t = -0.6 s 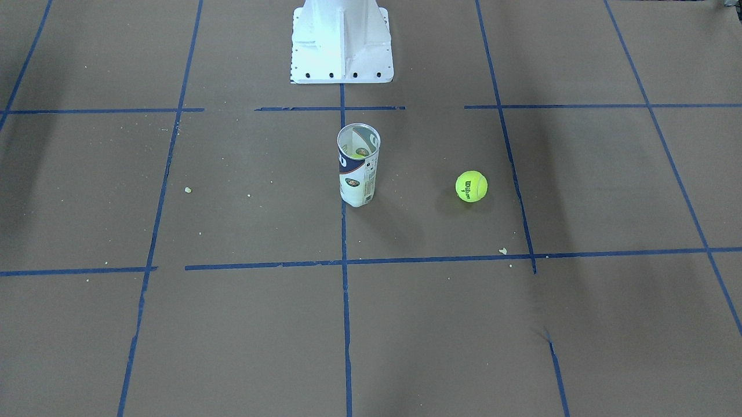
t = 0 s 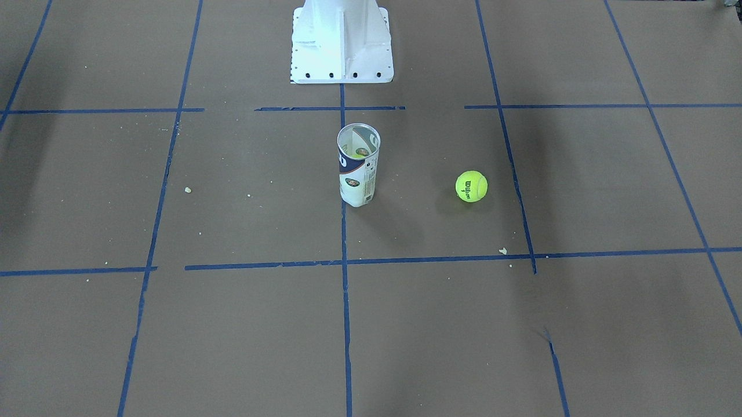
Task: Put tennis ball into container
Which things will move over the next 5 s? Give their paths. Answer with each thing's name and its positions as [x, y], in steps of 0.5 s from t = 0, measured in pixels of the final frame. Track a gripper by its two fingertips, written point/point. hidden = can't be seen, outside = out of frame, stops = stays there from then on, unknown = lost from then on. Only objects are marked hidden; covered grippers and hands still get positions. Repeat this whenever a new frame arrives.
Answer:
yellow tennis ball: [471, 186] [471, 186] [471, 186] [471, 186] [471, 186] [471, 186] [471, 186] [471, 186] [476, 186] [468, 170] [457, 149]
robot's left gripper: outside outside/[736, 156] [702, 182]/[654, 160] [604, 183]/[559, 171] [521, 183]/[482, 179] [491, 188]/[453, 187] [493, 191]/[456, 191] [488, 189]/[453, 189] [485, 189]/[461, 189] [500, 180]/[472, 182] [480, 155]/[448, 158]

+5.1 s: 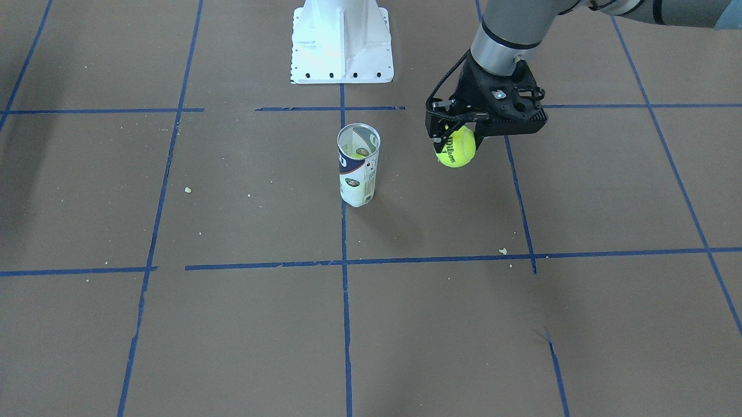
yellow tennis ball: [456, 146] [420, 142] [384, 139] [364, 139] [361, 144] stops
robot's left gripper: [472, 151]/[441, 154] [415, 139]/[383, 143] [386, 139]/[354, 143] [379, 137]/[347, 139] [386, 133]/[338, 136] [400, 135]/[350, 136] [510, 173]/[455, 166] [719, 205]/[654, 192] outside outside outside

